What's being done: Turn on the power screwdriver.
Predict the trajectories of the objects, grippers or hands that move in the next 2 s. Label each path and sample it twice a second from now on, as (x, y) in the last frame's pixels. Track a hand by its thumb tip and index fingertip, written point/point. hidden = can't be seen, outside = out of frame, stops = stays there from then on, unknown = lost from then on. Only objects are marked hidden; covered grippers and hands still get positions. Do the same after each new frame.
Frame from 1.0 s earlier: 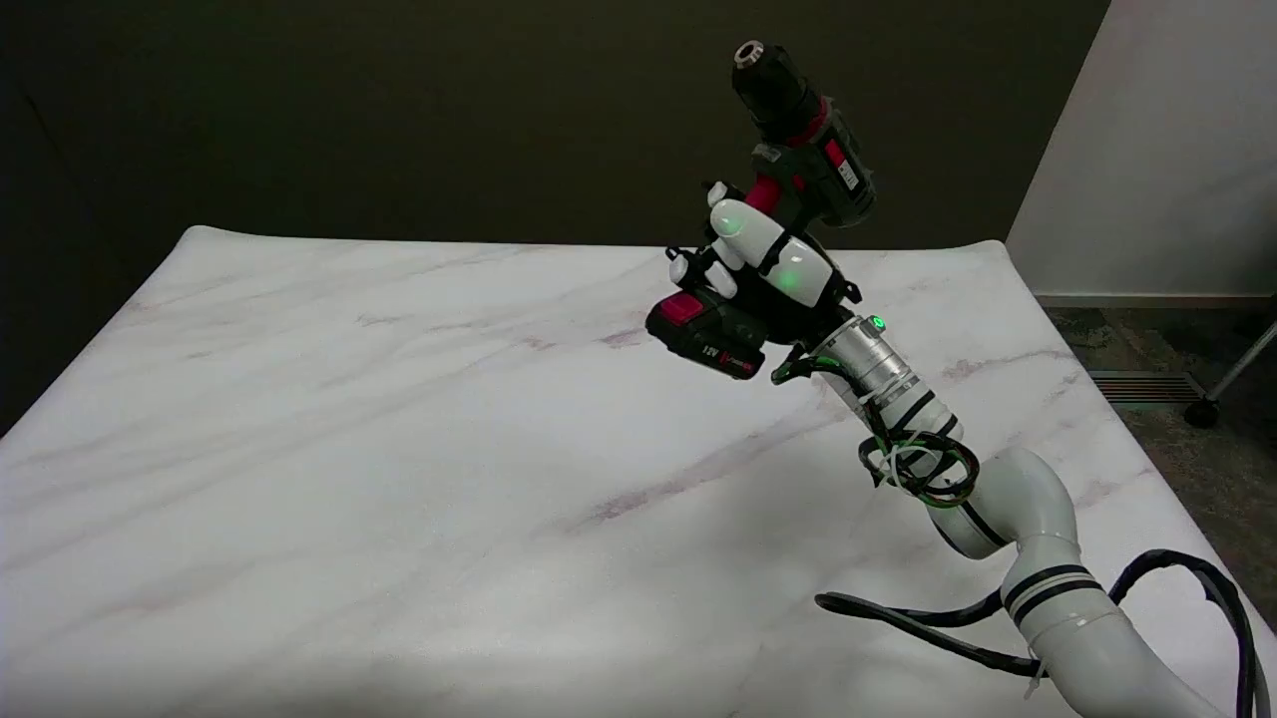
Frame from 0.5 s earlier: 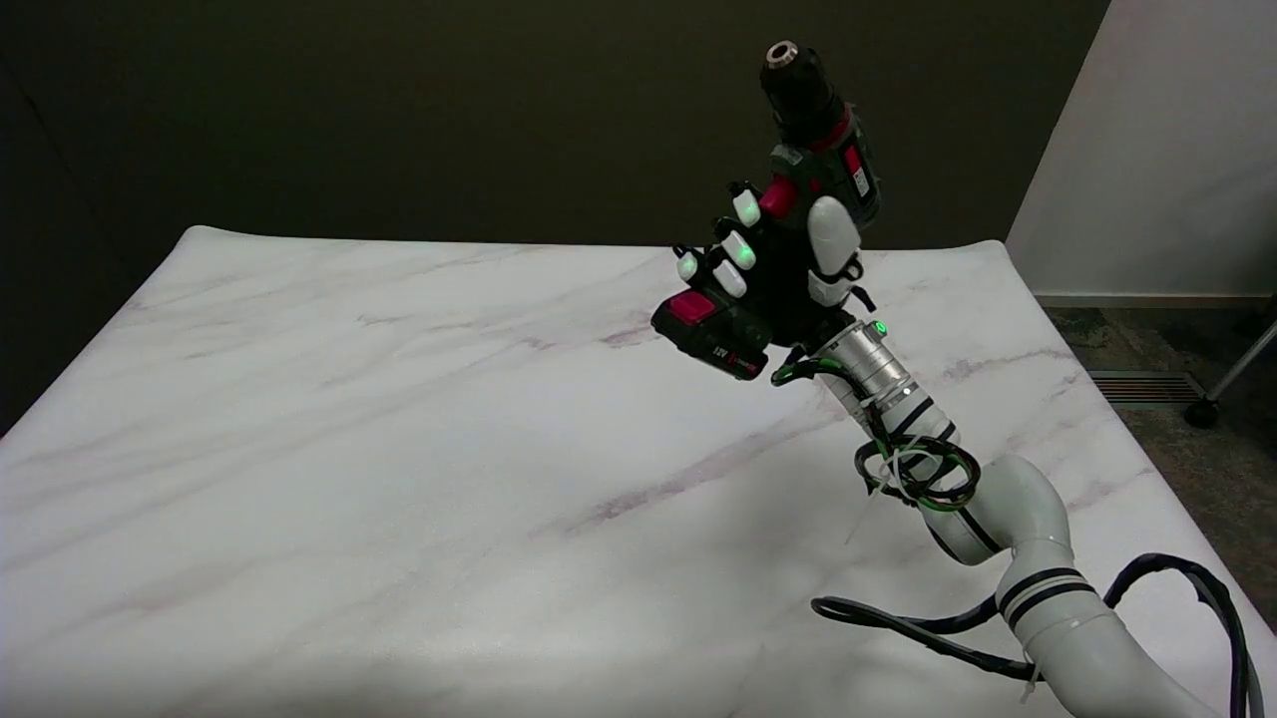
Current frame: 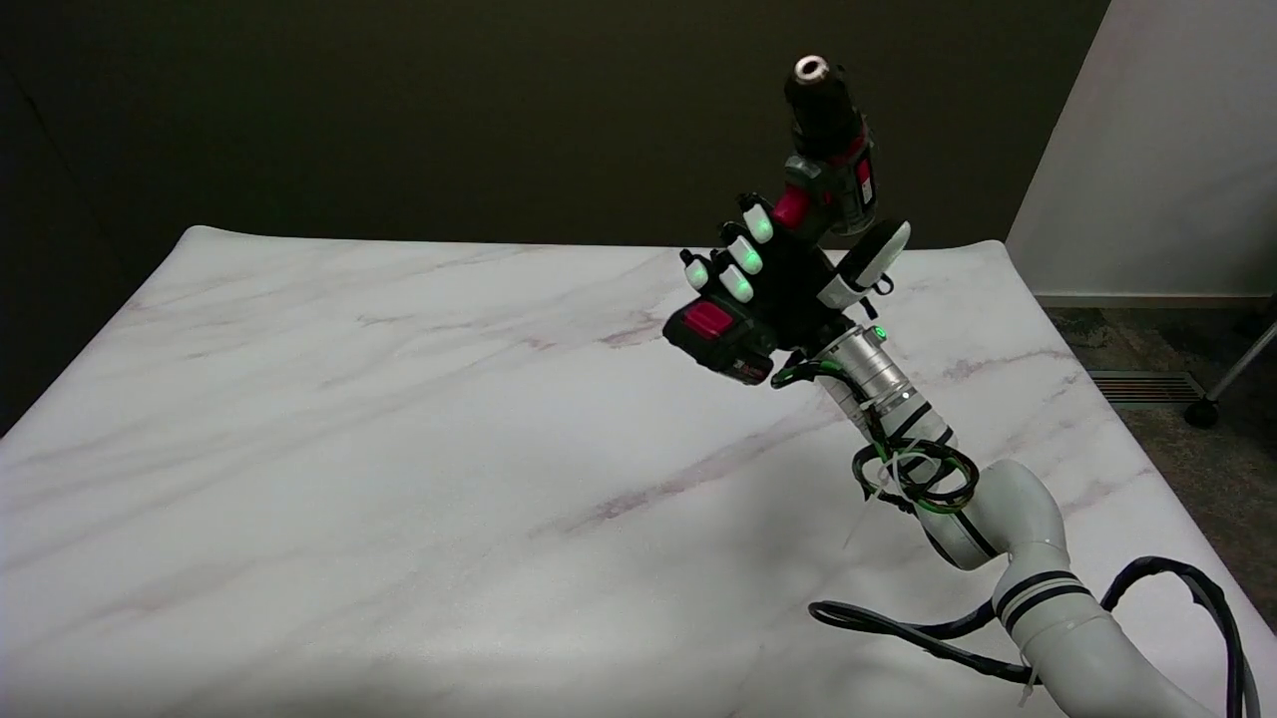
white five-fingered robot hand: (900, 227)/(764, 235) (830, 205)/(774, 245) (802, 195)/(778, 250) (779, 207)/(775, 257) (795, 208)/(778, 261)

